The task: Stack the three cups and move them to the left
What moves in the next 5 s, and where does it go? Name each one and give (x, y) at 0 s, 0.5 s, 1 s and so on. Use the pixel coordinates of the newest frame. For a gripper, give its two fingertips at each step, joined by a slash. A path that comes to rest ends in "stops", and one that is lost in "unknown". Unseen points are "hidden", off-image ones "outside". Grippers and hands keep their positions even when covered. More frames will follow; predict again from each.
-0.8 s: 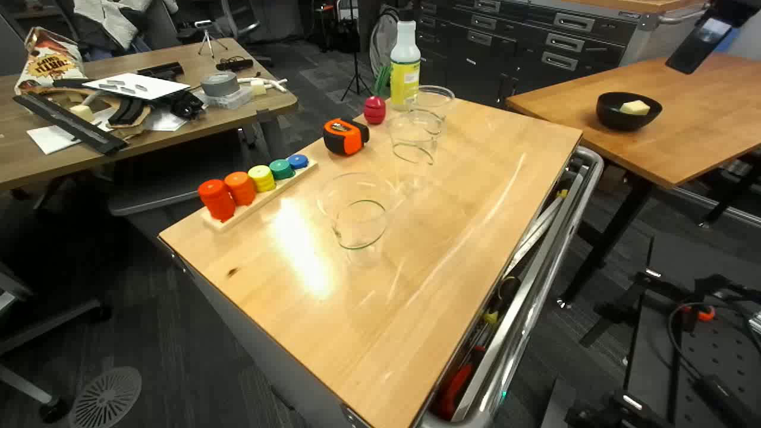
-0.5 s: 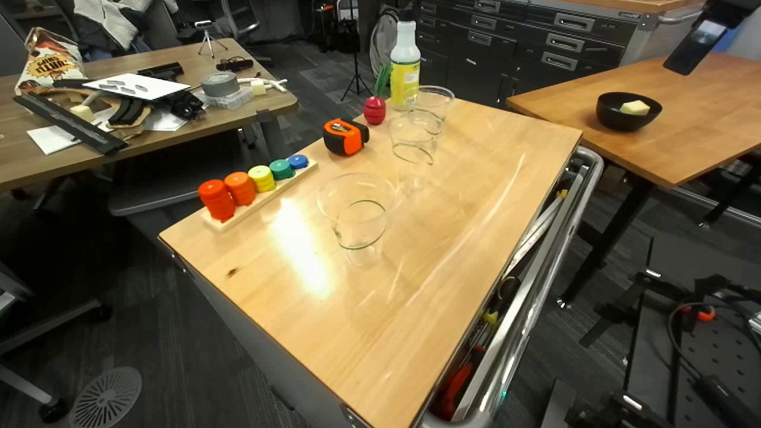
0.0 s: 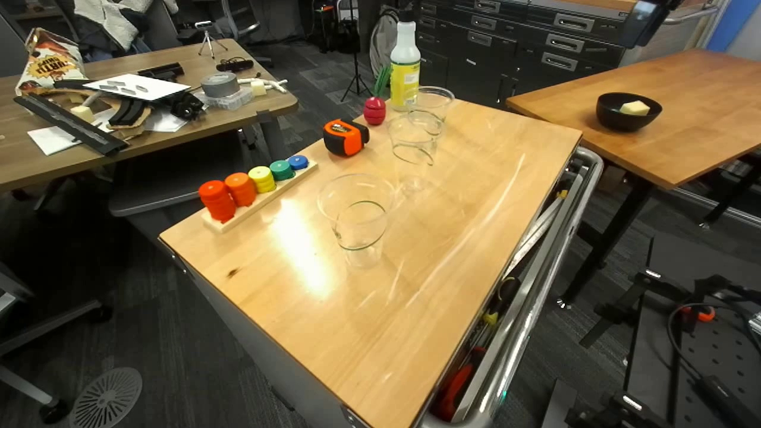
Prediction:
clear plastic cup with green stripe: (426, 120) (426, 120) (426, 120) (426, 120) (426, 120) (425, 117) (426, 88) (426, 58) (425, 45) (431, 81) (432, 105)
gripper: (634, 49)/(622, 53) (556, 46)/(529, 56) (498, 57)/(468, 65) (480, 78)/(451, 86) (466, 95)/(443, 101) (448, 102)/(442, 103) (452, 91)/(450, 92) (451, 26)/(448, 25) (453, 10)/(450, 8) (459, 59)/(456, 58) (455, 82)/(452, 81)

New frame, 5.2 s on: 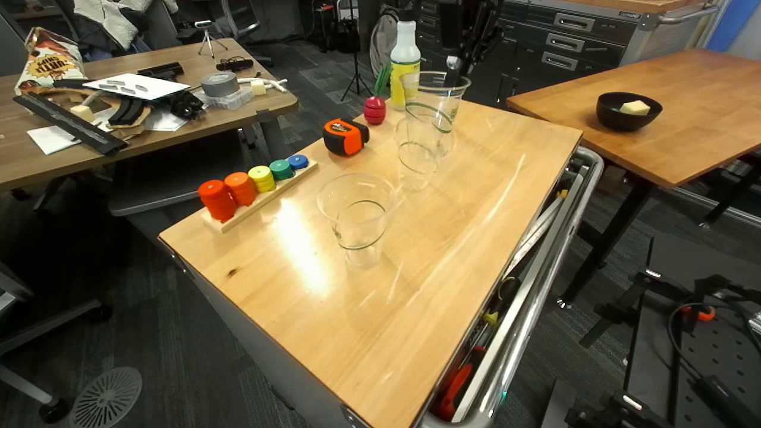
clear plastic cup with green stripe: (432, 113) (416, 144) (411, 148) (410, 149) (410, 146) (410, 141) (409, 136) (388, 97) (351, 91) (347, 122) (356, 162)
clear plastic cup with green stripe: (420, 152) (414, 152) (410, 153) (409, 153) (409, 151) (409, 146) (409, 142) (388, 105) (352, 100) (348, 130) (356, 170)
gripper: (454, 94)/(452, 93) (446, 112)/(441, 111) (443, 100)/(423, 99) (456, 101)/(433, 108) (449, 121)/(425, 131) (442, 136)/(426, 144) (428, 132)/(426, 133) (413, 91)/(410, 91) (373, 69)/(370, 69) (374, 110)/(371, 111) (386, 147)/(384, 148)

